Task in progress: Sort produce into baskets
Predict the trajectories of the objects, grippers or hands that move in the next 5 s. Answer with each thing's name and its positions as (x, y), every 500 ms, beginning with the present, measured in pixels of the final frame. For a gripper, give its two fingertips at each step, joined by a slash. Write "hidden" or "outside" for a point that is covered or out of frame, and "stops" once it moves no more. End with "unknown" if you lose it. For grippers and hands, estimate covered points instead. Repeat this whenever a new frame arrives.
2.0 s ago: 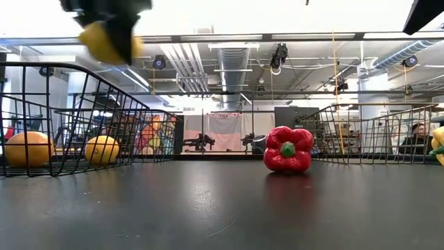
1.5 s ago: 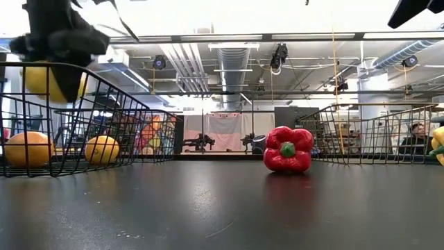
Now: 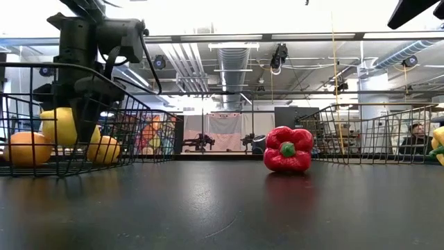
yellow mango: (69, 127) (77, 143) stops
left gripper: (65, 142)/(83, 150) (58, 130)/(88, 131) (60, 116)/(94, 108) (115, 66)/(142, 44) (172, 30)/(196, 9) (213, 28)/(240, 5) (253, 28)/(282, 5) (265, 39)/(300, 15) (267, 41)/(302, 18) stops
right gripper: (389, 28)/(436, 17) (364, 21)/(406, 34) (366, 31)/(402, 39) (369, 31)/(403, 35) (373, 36)/(409, 40) (379, 42)/(418, 42) (385, 44)/(427, 37) (389, 38)/(438, 20) (391, 37)/(443, 16) (394, 35)/(443, 15) (397, 32)/(443, 15)

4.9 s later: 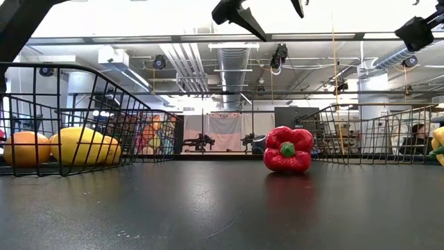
left gripper: (266, 41)/(302, 18) (266, 41)/(302, 18) (268, 41)/(303, 17) (268, 41)/(304, 17) (269, 39)/(304, 15) (273, 22)/(308, 6) (280, 12)/(319, 0) (291, 27)/(338, 1) (301, 25)/(352, 1) (306, 13)/(357, 0) outside
right gripper: (395, 33)/(443, 15) (401, 29)/(443, 15) (408, 28)/(443, 10) (413, 21)/(443, 7) (428, 53)/(443, 42) outside outside outside outside outside outside

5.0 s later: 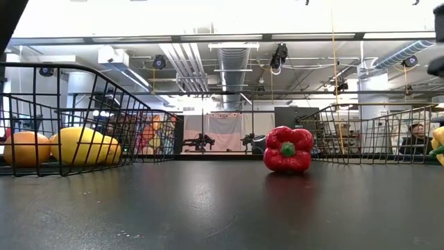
red bell pepper: hidden (418, 37) (364, 58) (360, 75) (356, 91) (354, 108) (360, 127) (362, 131) (369, 142) (371, 146) (371, 147)
left gripper: outside (286, 10)/(326, 0) (263, 19)/(295, 0) (246, 26)/(274, 15) (229, 34)/(253, 29) (215, 38)/(236, 38) (213, 30)/(235, 25) (218, 12)/(241, 6) outside outside outside
right gripper: outside (382, 53)/(425, 36) (340, 62)/(348, 66) (343, 82)/(344, 84) (346, 101)/(340, 102) (350, 119)/(338, 120) (356, 137)/(344, 139) (358, 141)/(346, 144) (357, 132)/(344, 136) (337, 86)/(331, 91) (312, 70)/(333, 53)

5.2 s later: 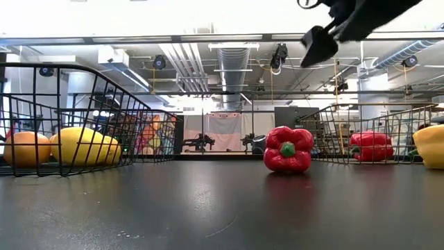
red bell pepper: (288, 149) (288, 149) (289, 149) (291, 149) (296, 119) (305, 62) (336, 73) (350, 110) (350, 125) (349, 140) (348, 149)
left gripper: outside outside outside outside outside outside (277, 28)/(312, 0) (297, 33)/(331, 13) outside outside outside
right gripper: (302, 67)/(335, 40) (284, 111)/(331, 110) (274, 138)/(322, 145) (271, 165)/(317, 174) (284, 129)/(320, 136) (300, 68)/(304, 74) (339, 80)/(332, 83) (354, 117)/(348, 120) (356, 120)/(348, 126) (359, 123)/(348, 131) (353, 105)/(341, 110)

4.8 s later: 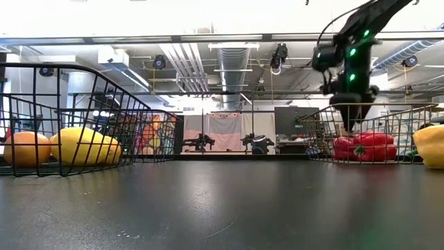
right gripper: (360, 125)/(348, 135) (341, 75)/(330, 74) (317, 40)/(324, 51) (292, 5)/(319, 28) (309, 0)/(328, 25) (337, 31)/(399, 11) (346, 43)/(424, 18) (350, 49)/(434, 32) (354, 56)/(443, 45) (351, 48)/(443, 39) (350, 46)/(443, 38)

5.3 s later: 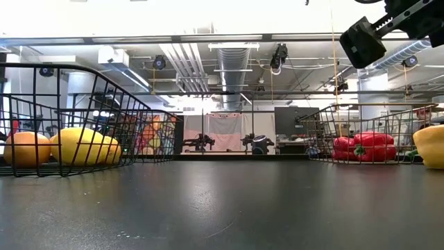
wrinkled red bell pepper: hidden hidden hidden hidden (217, 151) (217, 151) (217, 151) (234, 151) (296, 150) (305, 150) (305, 150)
left gripper: outside outside outside (86, 204)/(125, 222) (206, 152)/(275, 159) (157, 107)/(206, 108) (67, 83)/(115, 81) (106, 175)/(161, 198) (223, 149)/(271, 155) (238, 107)/(281, 108) (214, 58)/(257, 58)
right gripper: (352, 50)/(443, 42) (352, 52)/(443, 43) (351, 48)/(443, 39) (356, 59)/(443, 50) (365, 85)/(443, 74) (361, 85)/(443, 76) (357, 82)/(443, 76) (357, 82)/(443, 76) (348, 68)/(427, 59) (324, 91)/(363, 71) (303, 117)/(343, 112)

